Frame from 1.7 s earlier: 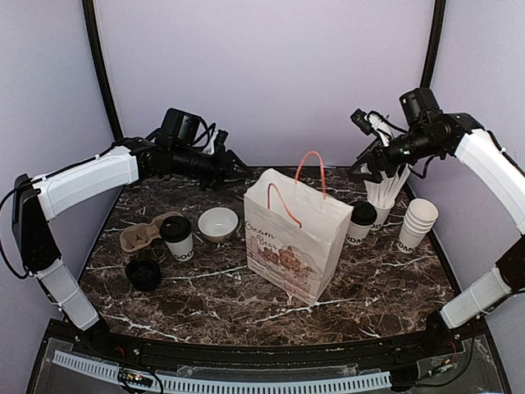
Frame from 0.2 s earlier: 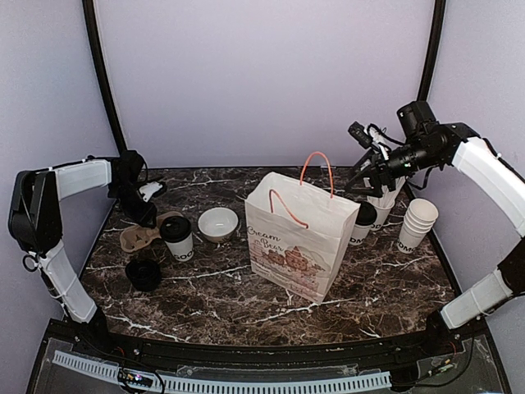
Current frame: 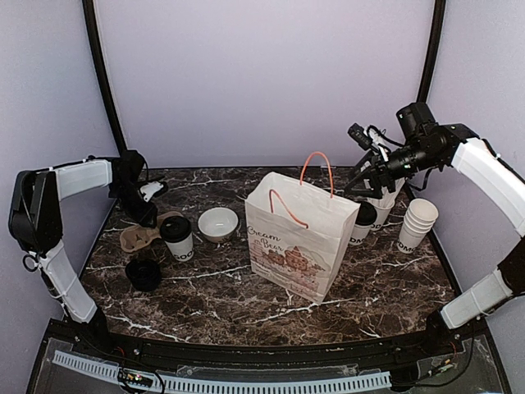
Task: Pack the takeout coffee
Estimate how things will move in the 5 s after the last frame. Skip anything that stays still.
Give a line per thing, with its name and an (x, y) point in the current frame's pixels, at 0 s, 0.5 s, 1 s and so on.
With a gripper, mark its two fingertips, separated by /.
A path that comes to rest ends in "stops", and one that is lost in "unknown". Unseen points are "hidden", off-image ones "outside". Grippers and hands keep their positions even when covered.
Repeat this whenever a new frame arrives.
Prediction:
brown cardboard cup carrier: (150, 231) (150, 231) (150, 231) (152, 230) (152, 230) (151, 229) (150, 227) (147, 209) (154, 166) (196, 145) (227, 113)
robot's left gripper: (147, 220)/(155, 226) (148, 224)/(157, 230) (151, 226)/(158, 231) (149, 219)/(156, 222) (149, 218)/(159, 225) (152, 222)/(161, 229) (152, 224)/(159, 229) (148, 215)/(156, 219) (159, 153)/(167, 157) (194, 137)/(198, 144) (231, 106)/(233, 113)
robot's right gripper: (346, 191)/(350, 176) (346, 191)/(349, 176) (345, 193)/(349, 179) (345, 194)/(349, 180) (345, 194)/(349, 180) (345, 196)/(348, 183) (345, 198)/(348, 184) (345, 195)/(349, 181) (328, 186)/(327, 168) (326, 193)/(323, 173) (315, 183)/(316, 181)

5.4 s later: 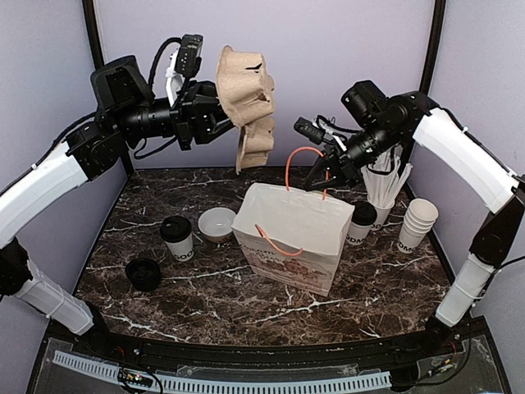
white paper bag with orange handles: (293, 236) (294, 243) (297, 247) (299, 247) (300, 245) (297, 239) (296, 238) (295, 236) (294, 234) stops
brown cardboard cup carrier: (249, 107) (275, 144) (296, 185) (305, 212) (307, 230) (315, 231) hidden hidden hidden hidden hidden
robot's left gripper: (253, 102)/(252, 112) (283, 141)/(280, 153) (302, 186)/(299, 199) (304, 211)/(303, 222) (302, 220)/(301, 231) (301, 227)/(302, 237) (300, 219)/(302, 230) (291, 231)/(294, 243) (292, 226)/(296, 245) (296, 188)/(303, 213) (283, 135)/(297, 164)
robot's right gripper: (305, 188)/(305, 188) (306, 199)/(306, 199) (307, 197)/(307, 197) (307, 198)/(307, 197) (310, 202)/(306, 197) (350, 162)/(346, 153) (348, 191)/(355, 184) (335, 201)/(343, 194) (332, 203)/(340, 196) (334, 187)/(341, 180) (342, 176)/(347, 166)

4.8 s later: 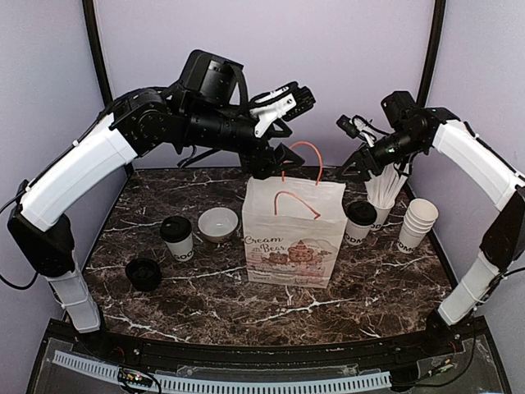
white paper bag with orange handles: (293, 231) (293, 231) (292, 226) (286, 193) (283, 230) (288, 234) (291, 237) (287, 231) (284, 228) (292, 251) (294, 286)
brown cardboard cup carrier: hidden hidden hidden hidden hidden hidden hidden hidden hidden (279, 253) (281, 269)
robot's left gripper: (289, 134)/(300, 163) (279, 135)/(294, 158) (299, 151)/(299, 151) (284, 111)/(285, 112) (270, 140)/(282, 153) (243, 126)/(260, 146) (275, 156)/(285, 170) (287, 149)/(288, 149) (288, 173)/(288, 173) (296, 233)/(296, 234) (303, 262)/(303, 263)
robot's right gripper: (338, 176)/(345, 168) (334, 215)/(324, 184) (302, 196)/(302, 196) (303, 151)/(303, 151) (297, 186)/(297, 170) (340, 163)/(338, 141) (349, 160)/(351, 145) (355, 157)/(359, 145) (355, 159)/(359, 148) (352, 161)/(357, 150) (349, 163)/(352, 154)

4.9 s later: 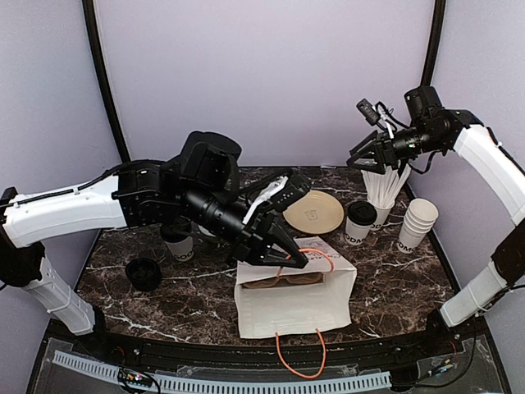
white paper bag with orange handles: (294, 291) (288, 255) (282, 227) stops
robot's left gripper: (304, 262)/(304, 263) (293, 197)/(294, 197) (270, 164)/(283, 182) (203, 115)/(236, 138) (168, 148)/(202, 160) (162, 151)/(195, 163) (166, 150)/(197, 164) (168, 151)/(199, 165) (171, 155)/(202, 170) (173, 156)/(203, 171) (190, 139)/(214, 154)
robot's right gripper: (349, 164)/(352, 154) (350, 166)/(354, 156) (351, 169)/(356, 158) (343, 169)/(350, 160) (357, 177)/(367, 165) (367, 205)/(379, 191) (362, 212)/(377, 197) (356, 215)/(369, 200) (355, 215)/(367, 201) (356, 221)/(368, 206) (358, 219)/(368, 205)

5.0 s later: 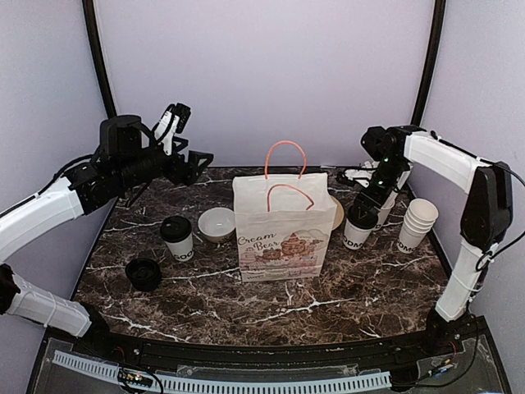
white paper bag with orange handles: (282, 227) (282, 227) (282, 227) (285, 229) (282, 232) (276, 235) (274, 234) (276, 239) (276, 242) (280, 248) (286, 260)
brown cardboard cup carrier: hidden hidden hidden hidden hidden (275, 250) hidden hidden hidden (276, 261) (277, 262)
white coffee cup with black lid: (359, 227) (354, 171) (348, 145) (315, 175) (299, 195) (297, 207) (293, 221) (277, 236) (281, 233) (299, 242) (307, 263)
robot's left gripper: (188, 143)/(212, 158) (252, 132)/(266, 148) (281, 147)/(284, 151) (293, 157)/(293, 158) (282, 157)/(287, 165) (258, 159)/(276, 171) (267, 173)/(269, 174) (279, 156)/(284, 160) (259, 152)/(279, 165) (207, 128)/(231, 141) (204, 134)/(228, 144)
robot's right gripper: (358, 221)/(368, 207) (366, 161)/(375, 145) (370, 146)/(373, 126) (331, 175)/(331, 149) (308, 216)/(307, 184) (307, 218)/(305, 186) (307, 220)/(303, 188) (286, 249)/(275, 214) (290, 235)/(283, 202) (315, 242)/(307, 210) (324, 271)/(312, 238)

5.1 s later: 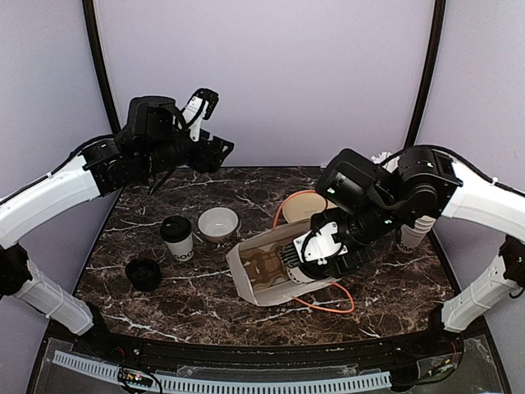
white paper bag with orange handles: (286, 262) (287, 272) (288, 273) (289, 271) (288, 263) (285, 255) (281, 248) (275, 243) (274, 245) (275, 243) (276, 240)
white coffee cup with black lid: (308, 264) (309, 262) (307, 254) (304, 251) (301, 252) (297, 253) (291, 253) hidden hidden hidden hidden
robot's left gripper: (207, 135)/(231, 146) (210, 134)/(232, 146) (220, 139)/(240, 151) (226, 142)/(245, 154) (227, 146)/(245, 159) (225, 145)/(244, 157) (221, 154)/(239, 166) (217, 151)/(235, 163) (214, 152)/(232, 164) (210, 146)/(228, 158) (221, 150)/(233, 165)
robot's right gripper: (325, 271)/(313, 238) (326, 279)/(314, 247) (321, 271)/(313, 241) (315, 267)/(309, 237) (309, 267)/(303, 238) (305, 267)/(299, 238) (297, 263)/(290, 236) (293, 258)/(287, 235) (294, 261)/(286, 239) (292, 262)/(285, 237) (292, 261)/(284, 229)

